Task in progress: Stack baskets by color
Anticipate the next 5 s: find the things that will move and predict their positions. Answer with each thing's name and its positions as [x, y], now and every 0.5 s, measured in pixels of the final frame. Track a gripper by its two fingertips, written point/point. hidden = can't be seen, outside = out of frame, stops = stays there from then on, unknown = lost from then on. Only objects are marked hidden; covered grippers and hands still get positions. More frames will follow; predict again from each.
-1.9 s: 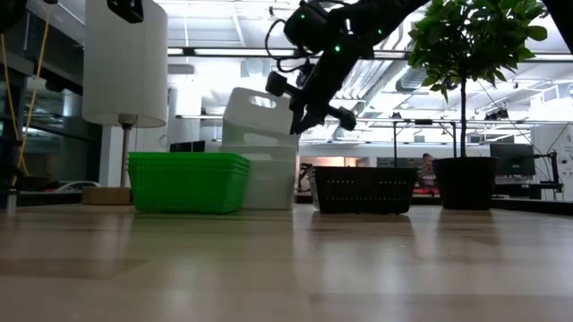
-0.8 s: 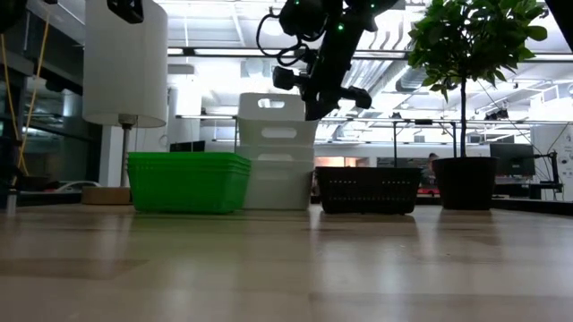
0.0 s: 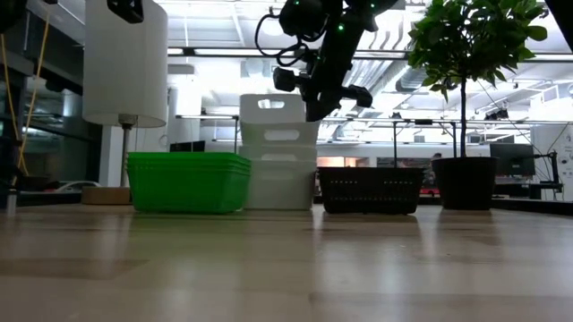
white plastic basket: [278, 138] [279, 149] [279, 159] stops
stack of green baskets: [188, 182] [188, 182] [188, 182] [188, 182] [188, 182] [188, 182] [188, 182] [188, 182] [188, 182] [188, 182] [174, 182]
stack of black baskets: [371, 190] [371, 190] [372, 190] [372, 190] [372, 190] [372, 190] [376, 189] [389, 189] [397, 190] stops
robot's right gripper: [309, 126]/[309, 126] [301, 120]/[319, 123] [337, 91]/[353, 88] [404, 142]/[417, 135] [321, 115]/[332, 119] [300, 156]/[302, 156] [314, 170]/[314, 170] [329, 177]/[329, 177] [315, 151]/[315, 151] [261, 174]/[261, 174] [223, 181]/[223, 181]

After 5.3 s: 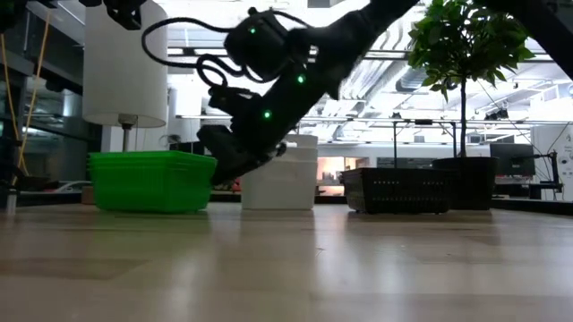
white plastic basket: [278, 164] [278, 164] [278, 164] [275, 164] [270, 164] [265, 164] stops
stack of white baskets: [278, 178] [278, 178] [278, 178] [274, 178] [269, 178] [264, 178] stops
robot's left gripper: outside outside outside outside outside outside outside [139, 3]/[139, 2] [155, 37]/[154, 37] [148, 79]/[148, 79] [147, 78]/[147, 78]
robot's right gripper: [212, 182]/[212, 182] [289, 138]/[289, 138] [325, 145]/[325, 145] [314, 154]/[314, 154] [353, 153]/[353, 153] [380, 122]/[380, 122] [382, 50]/[382, 50] [382, 70]/[382, 70] [382, 69]/[382, 69] [384, 73]/[384, 73] [400, 67]/[400, 67]

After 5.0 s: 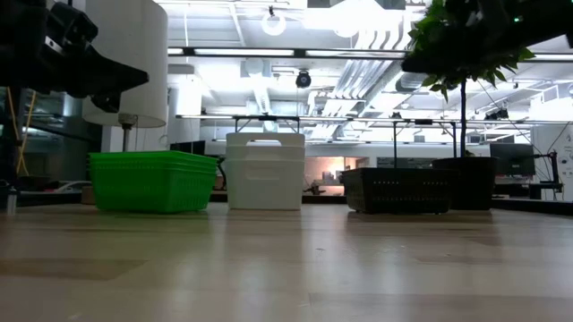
robot's right gripper: [400, 67]/[400, 67] [440, 60]/[440, 60] [447, 81]/[447, 81] [448, 80]/[448, 80] [450, 72]/[450, 72] stops

